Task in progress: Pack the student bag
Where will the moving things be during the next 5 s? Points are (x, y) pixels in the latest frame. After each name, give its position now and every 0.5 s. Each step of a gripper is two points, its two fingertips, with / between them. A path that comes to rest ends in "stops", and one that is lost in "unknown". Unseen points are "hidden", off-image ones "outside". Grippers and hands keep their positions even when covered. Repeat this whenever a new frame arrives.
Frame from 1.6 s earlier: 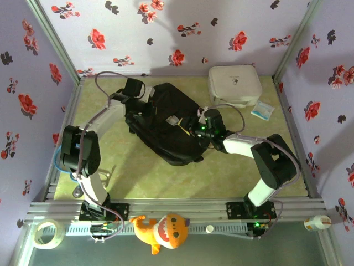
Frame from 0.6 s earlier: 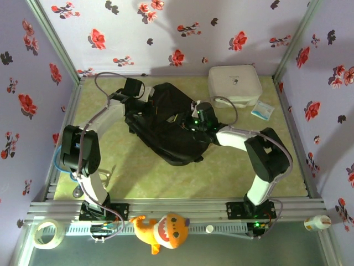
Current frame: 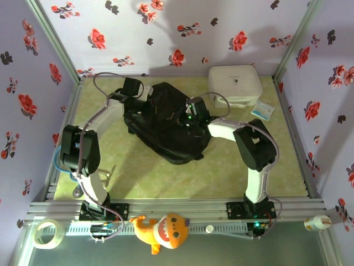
black backpack: (168, 124) (168, 122) (167, 121) (168, 119) (169, 117) (169, 117) (169, 117) (169, 117) (169, 117) (169, 116) (171, 114)
robot's left gripper: (155, 111)/(155, 111) (150, 112)/(156, 111) (133, 128)/(140, 123) (136, 135)/(141, 129) (138, 137)/(144, 131) (141, 137)/(146, 130) (142, 136)/(147, 130) (133, 138)/(138, 131) (130, 139)/(134, 132) (130, 140)/(135, 132) (133, 138)/(138, 131)
robot's right gripper: (172, 118)/(173, 118) (177, 119)/(181, 121) (171, 122)/(175, 122) (172, 113)/(174, 114) (178, 106)/(182, 107) (175, 107)/(175, 107) (172, 108)/(174, 108) (157, 119)/(164, 116) (153, 124)/(157, 119) (154, 124)/(156, 122) (157, 117)/(157, 117)

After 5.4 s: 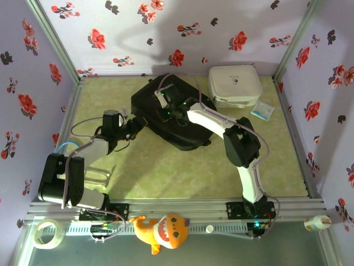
black backpack: (174, 112) (174, 111) (174, 111) (174, 113) (172, 118) (171, 118) (171, 118) (172, 118) (172, 119) (174, 120) (176, 114)
robot's left gripper: (142, 129)/(147, 122) (146, 125)/(151, 119) (157, 122)/(162, 116) (160, 121)/(160, 121) (157, 131)/(157, 131) (157, 130)/(157, 130) (157, 130)/(157, 130) (157, 130)/(157, 130) (156, 131)/(156, 131) (156, 130)/(156, 130) (144, 109)/(151, 105)
robot's right gripper: (162, 112)/(162, 112) (166, 107)/(166, 107) (167, 108)/(167, 108) (176, 105)/(176, 105) (180, 103)/(181, 103) (156, 119)/(162, 116) (157, 120)/(160, 118) (160, 118)/(160, 118) (185, 99)/(185, 99) (187, 99)/(190, 99) (210, 93)/(230, 97)

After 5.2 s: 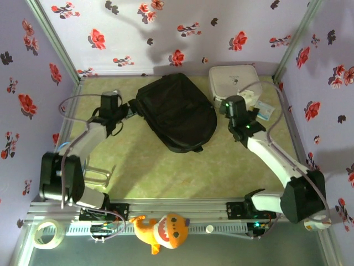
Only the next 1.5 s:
robot's left gripper: (124, 111)/(137, 104) (82, 139)/(101, 129) (88, 127)/(108, 123) (97, 128)/(115, 126)
robot's right gripper: (229, 102)/(250, 108) (256, 132)/(275, 141) (241, 124)/(260, 128) (238, 123)/(257, 126)

